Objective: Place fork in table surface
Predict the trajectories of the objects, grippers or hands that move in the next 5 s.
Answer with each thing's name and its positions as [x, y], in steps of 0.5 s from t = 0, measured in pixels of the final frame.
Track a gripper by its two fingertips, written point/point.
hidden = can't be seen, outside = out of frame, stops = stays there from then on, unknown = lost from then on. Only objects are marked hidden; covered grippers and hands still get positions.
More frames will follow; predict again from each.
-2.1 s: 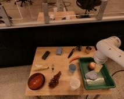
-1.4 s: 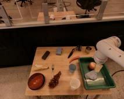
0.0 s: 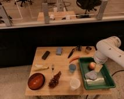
robot's right gripper: [96, 71]/[92, 57] [96, 71]/[92, 57] [89, 67]/[82, 54] [76, 64]/[65, 54] [68, 63]/[55, 57] [68, 62]/[54, 58] [62, 64]/[49, 64] [61, 65]/[48, 65] [60, 66]/[47, 67] [57, 68]/[44, 69] [56, 70]/[44, 72]

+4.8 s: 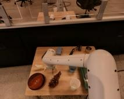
metal fork: [53, 70] [53, 70] [53, 70] [52, 70] [52, 70] [55, 66] [56, 63] [57, 62] [54, 63] [51, 66] [51, 68]
robot's right gripper: [56, 70]/[44, 71] [56, 70]/[46, 71] [55, 71]/[48, 71] [54, 71]/[50, 71] [52, 71]/[51, 71] [54, 65]/[53, 65] [56, 62]/[55, 61] [57, 59]/[56, 59] [54, 60]/[54, 60] [51, 64]/[50, 64] [53, 66]/[47, 66]

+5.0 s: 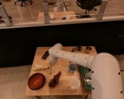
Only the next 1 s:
metal fork: [51, 68] [53, 69] [54, 70]
robot's right gripper: [53, 66]/[47, 66] [58, 66]/[46, 65] [58, 66]/[47, 65]

